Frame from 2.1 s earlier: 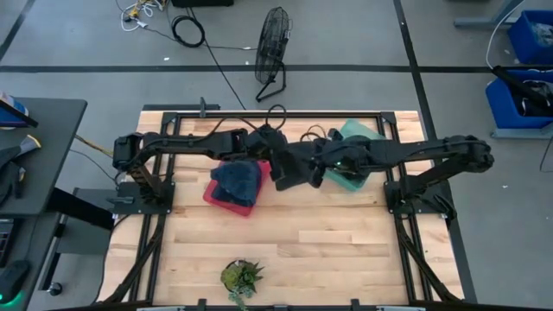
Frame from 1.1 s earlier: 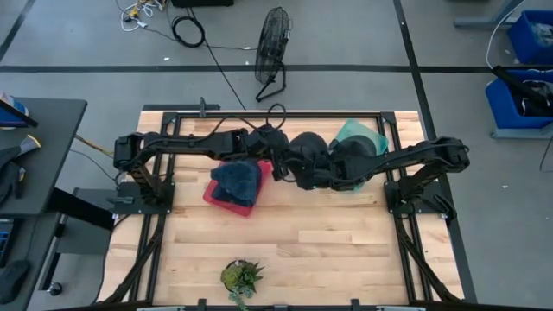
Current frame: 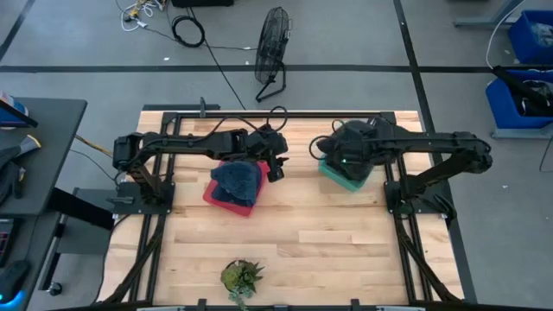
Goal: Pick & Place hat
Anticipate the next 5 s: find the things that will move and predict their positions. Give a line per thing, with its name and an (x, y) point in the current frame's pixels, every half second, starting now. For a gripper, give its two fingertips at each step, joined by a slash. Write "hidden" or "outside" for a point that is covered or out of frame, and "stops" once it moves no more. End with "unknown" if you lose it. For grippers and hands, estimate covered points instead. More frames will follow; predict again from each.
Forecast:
black baseball cap: (354, 149) (354, 155) (351, 158) (355, 160) stops
robot's left gripper: (285, 149)/(288, 158) (284, 150)/(286, 159) (284, 150)/(286, 159) (282, 151)/(284, 160) (282, 151)/(284, 160) (282, 151)/(284, 160) (274, 147)/(276, 156) (222, 127)/(224, 134) (200, 144)/(200, 145) (197, 153)/(197, 153) (207, 159)/(207, 159)
robot's right gripper: (357, 139)/(357, 139) (364, 145)/(364, 144) (357, 151)/(357, 150) (366, 150)/(366, 150) (362, 156)/(362, 155) (365, 154)/(366, 146) (365, 147)/(366, 141) (358, 134)/(358, 134) (353, 149)/(353, 149) (347, 166)/(347, 165) (347, 170)/(347, 169)

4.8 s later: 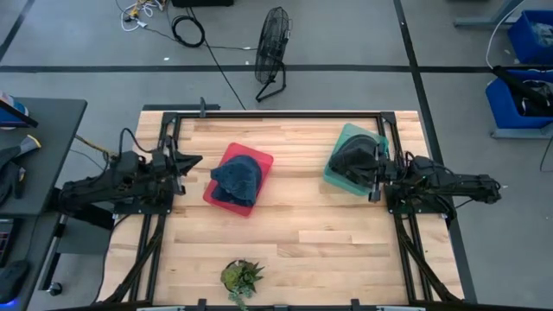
robot's left gripper: (202, 157)/(202, 157) (211, 162)/(211, 162) (215, 168)/(215, 168) stops

